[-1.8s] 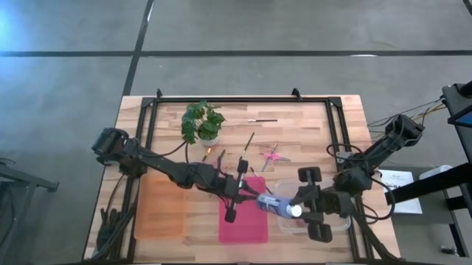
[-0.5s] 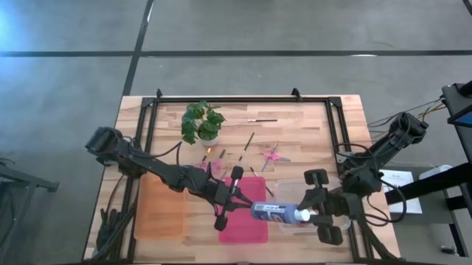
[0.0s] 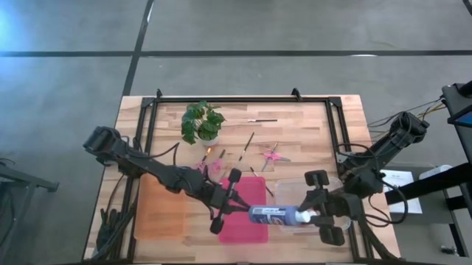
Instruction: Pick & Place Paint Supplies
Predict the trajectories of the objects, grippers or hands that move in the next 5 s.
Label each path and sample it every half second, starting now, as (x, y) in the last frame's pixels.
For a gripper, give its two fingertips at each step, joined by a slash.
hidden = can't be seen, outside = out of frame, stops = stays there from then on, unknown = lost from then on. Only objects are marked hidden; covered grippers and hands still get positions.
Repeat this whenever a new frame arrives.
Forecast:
blue paint bottle: (278, 216) (279, 217) (272, 204) (271, 208) (273, 200) (287, 197) (291, 196) (292, 195) (291, 196) (290, 198) (290, 201)
robot's left gripper: (255, 211)/(255, 211) (253, 213)/(253, 214) (254, 193)/(253, 196) (246, 180)/(246, 185) (235, 174)/(235, 179) (234, 181)/(234, 186) (234, 183)/(234, 187) (234, 184)/(234, 189) stops
robot's right gripper: (287, 216)/(285, 207) (286, 216)/(284, 208) (287, 212)/(285, 204) (286, 215)/(285, 207) (282, 206)/(280, 198) (289, 200)/(288, 193) (298, 192)/(297, 185) (296, 192)/(295, 186) (295, 191)/(294, 186) (291, 196)/(290, 191) (291, 197)/(290, 191)

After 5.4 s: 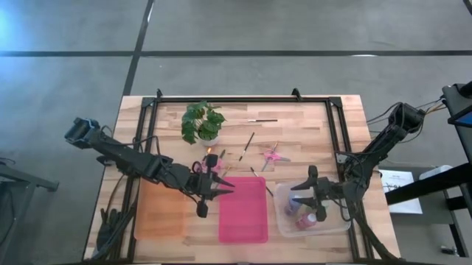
robot's left gripper: (235, 187)/(234, 191) (235, 187)/(234, 191) (235, 187)/(234, 191) (235, 187)/(234, 191) (235, 188)/(234, 192) (235, 188)/(234, 193) (235, 188)/(234, 193) (235, 189)/(234, 193) (235, 189)/(234, 194) (228, 182)/(227, 187) (212, 170)/(212, 174)
robot's right gripper: (291, 198)/(290, 190) (291, 199)/(290, 190) (293, 202)/(292, 197) (295, 208)/(295, 208) (295, 214)/(295, 214) (298, 213)/(298, 213) (298, 208)/(298, 208) (298, 207)/(298, 207) (298, 205)/(298, 205) (303, 202)/(303, 202) (307, 208)/(307, 208)

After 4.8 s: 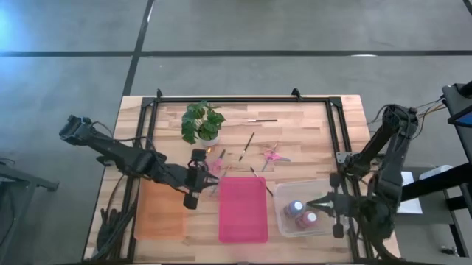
robot's left gripper: (218, 178)/(218, 182) (200, 163)/(200, 167) (203, 170)/(203, 174) (208, 166)/(209, 171) (211, 167)/(211, 172) (212, 168)/(212, 172) (213, 168)/(213, 172) (210, 168)/(210, 172) (201, 173)/(200, 176) (198, 175)/(198, 179) (198, 172)/(197, 179)
robot's right gripper: (307, 205)/(307, 205) (310, 206)/(310, 206) (307, 208)/(307, 207) (313, 192)/(313, 192) (313, 196)/(313, 196) (313, 196)/(313, 196) (313, 196)/(313, 196) (318, 202)/(318, 202) (321, 208)/(321, 208) stops

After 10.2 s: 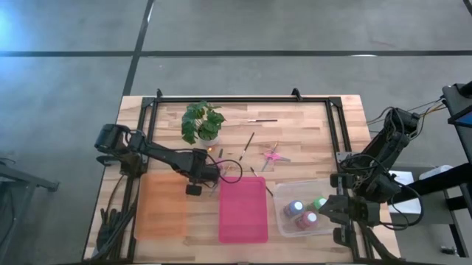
pink scissors: hidden hidden hidden hidden hidden (212, 175) (228, 193) (235, 202) stops
robot's left gripper: (201, 169)/(200, 174) (201, 168)/(200, 173) (201, 168)/(201, 169) (200, 169)/(200, 169) (199, 167)/(199, 167) (207, 173)/(207, 173) (229, 193)/(229, 193) (232, 199)/(232, 201) (233, 199)/(232, 201) (233, 199)/(232, 202) (224, 190)/(222, 196)

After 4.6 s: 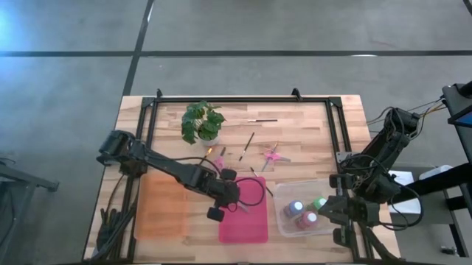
robot's left gripper: (234, 198)/(232, 203) (219, 186)/(217, 193) (203, 178)/(201, 185) (211, 171)/(209, 177) (213, 168)/(211, 174) (214, 169)/(211, 174) (213, 170)/(211, 175) (213, 170)/(212, 175) (213, 171)/(213, 171) (213, 171)/(213, 171) (208, 176)/(208, 176)

